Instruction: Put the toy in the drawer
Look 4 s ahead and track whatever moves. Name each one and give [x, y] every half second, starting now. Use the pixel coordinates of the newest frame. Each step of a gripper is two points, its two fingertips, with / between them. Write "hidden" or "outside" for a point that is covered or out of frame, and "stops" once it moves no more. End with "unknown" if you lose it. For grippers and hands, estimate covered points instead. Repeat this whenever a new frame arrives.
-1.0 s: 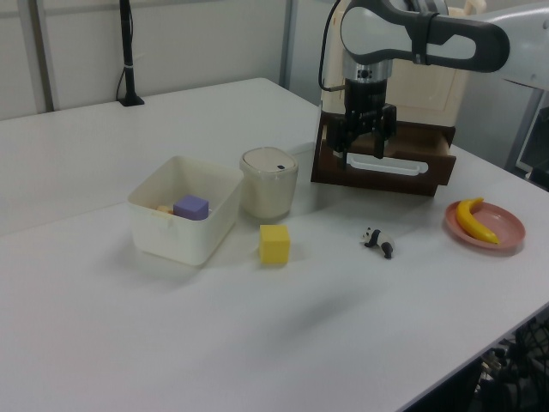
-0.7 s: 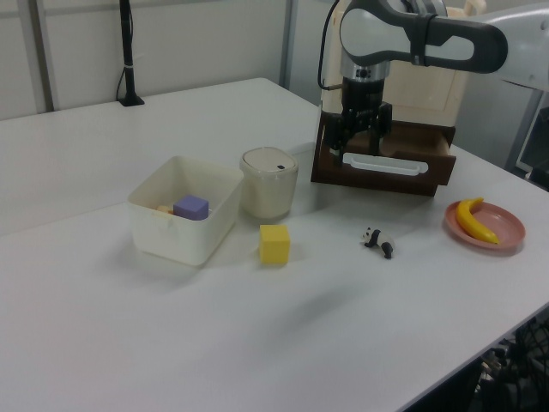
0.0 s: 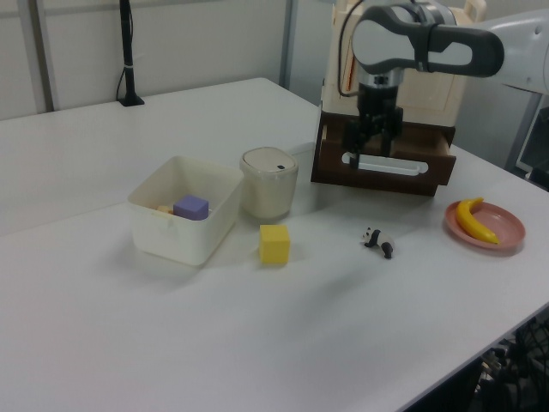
black and white panda toy: [378, 242] [378, 242] [378, 242] [379, 235] [380, 195] [384, 130] [387, 119] [381, 148] [378, 149]
gripper: [383, 156]/[355, 167] [400, 189]/[379, 204] [392, 222]/[377, 239] [388, 235]/[382, 243] [378, 179]/[372, 184] [380, 119]/[373, 125] [401, 119]/[393, 125] [400, 137]/[386, 150] [393, 130]/[370, 144]

